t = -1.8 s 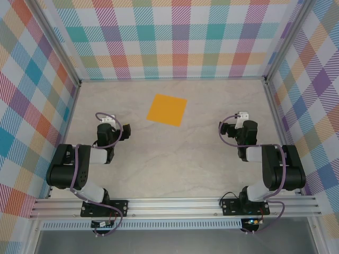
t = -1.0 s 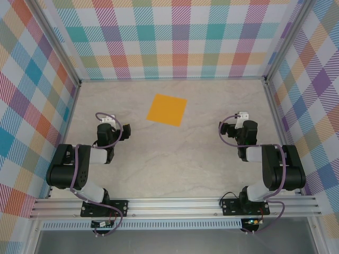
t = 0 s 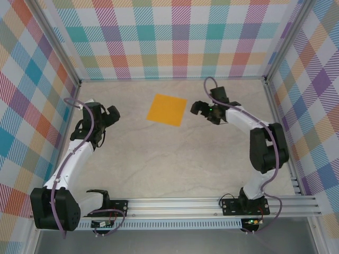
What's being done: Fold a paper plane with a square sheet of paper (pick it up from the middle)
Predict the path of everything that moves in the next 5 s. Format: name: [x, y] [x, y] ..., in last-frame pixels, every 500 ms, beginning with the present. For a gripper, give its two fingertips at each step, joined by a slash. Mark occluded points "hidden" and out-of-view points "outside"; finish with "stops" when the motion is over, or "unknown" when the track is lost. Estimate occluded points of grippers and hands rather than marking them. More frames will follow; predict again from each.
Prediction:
orange sheet of paper: [167, 110] [173, 118] [179, 126] [185, 134] [185, 135] [185, 139] [188, 153] stops
robot's left gripper: [96, 121]/[113, 111] [102, 130]/[119, 121] [104, 132]/[121, 123] [106, 132]/[123, 123] [108, 132]/[124, 123] [111, 134]/[126, 125] [124, 142]/[139, 133] [128, 143]/[144, 135] stops
robot's right gripper: [194, 111]/[209, 118] [164, 109]/[179, 115] [163, 116]/[178, 119] [182, 145]/[199, 143] [177, 126]/[194, 130] [176, 135]/[194, 135] [181, 150]/[199, 150] [177, 149]/[195, 153] [178, 152]/[196, 154] stops

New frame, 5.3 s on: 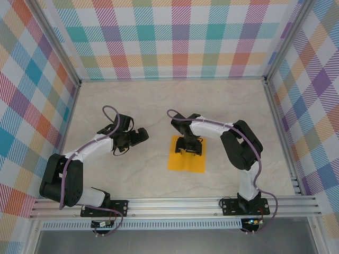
orange sheet of paper: [188, 153] [179, 149] [172, 146] [176, 149] [178, 150] stops
robot's left gripper: [130, 145]/[146, 137] [133, 145]/[147, 138] [143, 142]/[154, 136] [152, 146]/[161, 141] [152, 146]/[161, 141] [153, 146]/[162, 142] [156, 147]/[165, 143] [161, 144]/[168, 141] [166, 146]/[171, 142] [170, 146]/[174, 143] [170, 144]/[175, 141]
robot's right gripper: [181, 154]/[194, 155] [178, 150]/[182, 150] [170, 142]/[173, 144] [177, 148]/[184, 150] [180, 149]/[188, 151] [179, 150]/[188, 151] [182, 149]/[188, 151] stops

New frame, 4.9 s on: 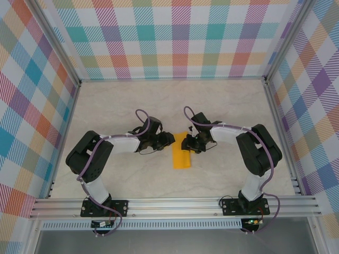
robot's left gripper: [170, 144]/[175, 141] [171, 142]/[175, 140] [175, 146]/[177, 144] [174, 148]/[176, 147] stops
robot's right gripper: [183, 150]/[189, 151] [183, 150]/[189, 151] [183, 151]/[188, 152] [183, 151]/[188, 152] [189, 143]/[197, 145] [183, 143]/[185, 144] [182, 148]/[183, 148] [186, 149]/[188, 149] [188, 144]/[189, 145] [185, 143]/[186, 143] [187, 137]/[187, 137]

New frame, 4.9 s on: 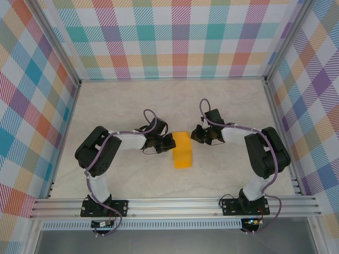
robot's right gripper: [191, 138]/[191, 138] [184, 138]/[184, 138] [190, 134]/[191, 134] [185, 135]/[185, 135] [192, 129]/[192, 129] [187, 150]/[187, 150] [188, 158]/[188, 158] [190, 162]/[190, 162] [191, 154]/[191, 155] [183, 156]/[183, 156] [192, 168]/[192, 168]

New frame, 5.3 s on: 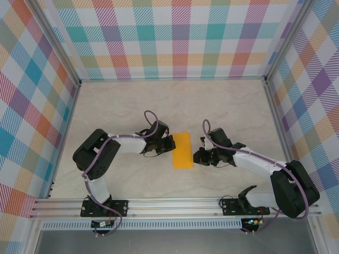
orange sheet of paper: [182, 150] [181, 150] [178, 149] [175, 148] stops
robot's left gripper: [173, 148]/[173, 148] [172, 148]/[173, 148] [162, 146]/[166, 145] [157, 154]/[160, 152] [158, 153]/[161, 152] [157, 153]/[160, 152] [159, 155]/[161, 154] [170, 155]/[170, 155] [176, 160]/[176, 160] [179, 161]/[179, 161] [178, 164]/[178, 164]
robot's right gripper: [193, 161]/[193, 161] [189, 159]/[189, 159] [184, 162]/[184, 162] [172, 156]/[173, 156] [177, 154]/[178, 155] [177, 164]/[178, 164] [169, 158]/[169, 158] [180, 152]/[180, 152] stops

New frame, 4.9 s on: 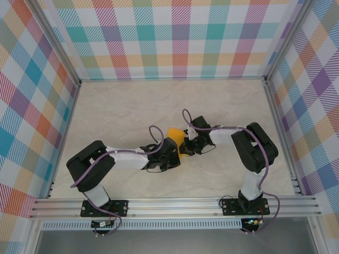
robot's left gripper: [178, 164]/[178, 164] [178, 164]/[178, 164] [178, 164]/[178, 164] [175, 163]/[180, 162] [145, 159]/[155, 154] [140, 162]/[153, 155] [147, 162]/[159, 155] [154, 163]/[165, 156] [158, 164]/[169, 157] [157, 164]/[169, 158] [160, 165]/[172, 160]
robot's right gripper: [179, 154]/[179, 154] [181, 147]/[181, 147] [186, 132]/[186, 132] [188, 127]/[190, 128] [177, 145]/[184, 146] [172, 146]/[178, 145] [169, 144]/[175, 143] [173, 143]/[179, 144] stops

